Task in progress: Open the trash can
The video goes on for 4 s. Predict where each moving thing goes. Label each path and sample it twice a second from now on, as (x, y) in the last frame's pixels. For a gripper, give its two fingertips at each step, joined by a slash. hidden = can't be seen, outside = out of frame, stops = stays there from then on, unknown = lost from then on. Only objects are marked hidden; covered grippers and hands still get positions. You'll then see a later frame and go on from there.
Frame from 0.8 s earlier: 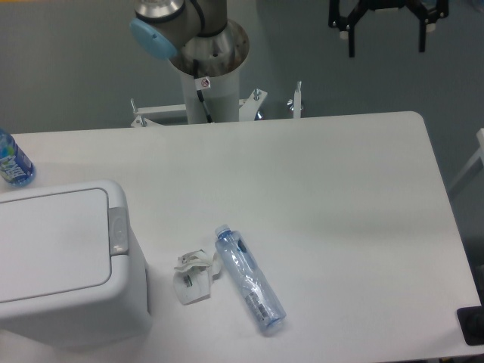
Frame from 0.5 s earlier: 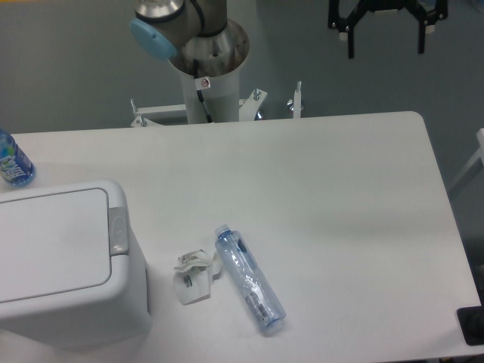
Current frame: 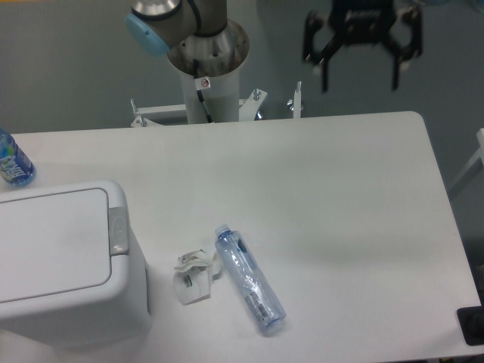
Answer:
gripper: (397, 78)/(333, 80) (310, 176)/(248, 176) (238, 224)/(175, 225) (203, 233)/(141, 232) (189, 237)/(129, 236) (181, 240)/(121, 238) (181, 241)/(121, 239) (181, 243)/(119, 241) (311, 202)/(244, 219)

